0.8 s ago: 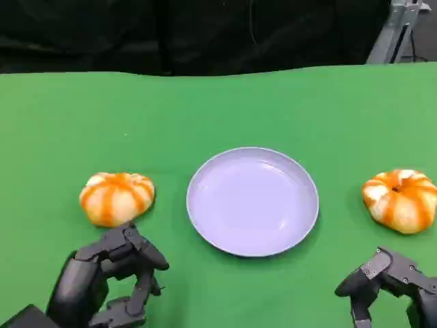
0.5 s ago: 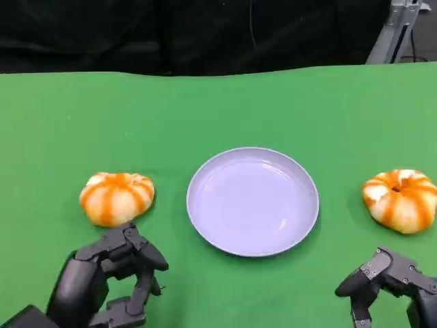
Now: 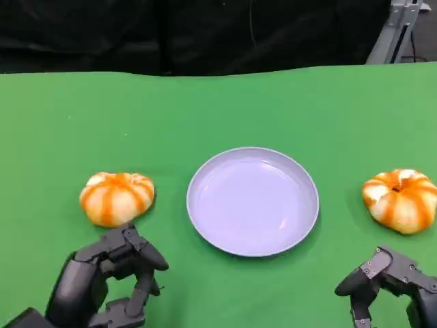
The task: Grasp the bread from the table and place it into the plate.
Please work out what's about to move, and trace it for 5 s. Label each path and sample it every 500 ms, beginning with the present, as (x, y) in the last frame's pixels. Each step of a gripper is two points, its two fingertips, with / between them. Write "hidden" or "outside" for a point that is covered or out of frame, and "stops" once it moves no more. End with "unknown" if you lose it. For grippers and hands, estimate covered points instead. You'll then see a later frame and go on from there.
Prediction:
round orange-striped bread: (117, 199) (117, 199) (117, 199) (118, 198) (119, 197) (122, 192) (143, 166) (186, 149) (226, 160) (242, 175) (247, 189)
left gripper: (147, 271)/(167, 268) (169, 261)/(171, 204) (150, 239)/(160, 172) (140, 227)/(154, 164) (137, 221)/(150, 172) (138, 213)/(148, 176) (157, 188)/(168, 154) (198, 172)/(212, 140) (239, 182)/(254, 151) (254, 197)/(272, 167) (252, 212)/(281, 164)

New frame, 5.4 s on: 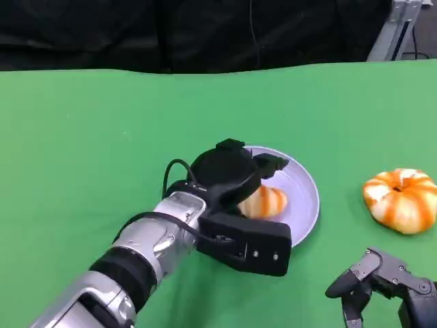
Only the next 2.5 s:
round orange-striped bread: (250, 200) (249, 210) stops
left gripper: (251, 225)/(288, 161) (249, 219)/(287, 150) (232, 227)/(261, 154) (189, 249)/(212, 207) (149, 256)/(180, 262) (146, 264)/(167, 270)
right gripper: (347, 295)/(326, 295) (348, 292)/(326, 292) (347, 296)/(325, 296) (347, 297)/(325, 296) (351, 296)/(329, 295) (356, 296)/(334, 295)

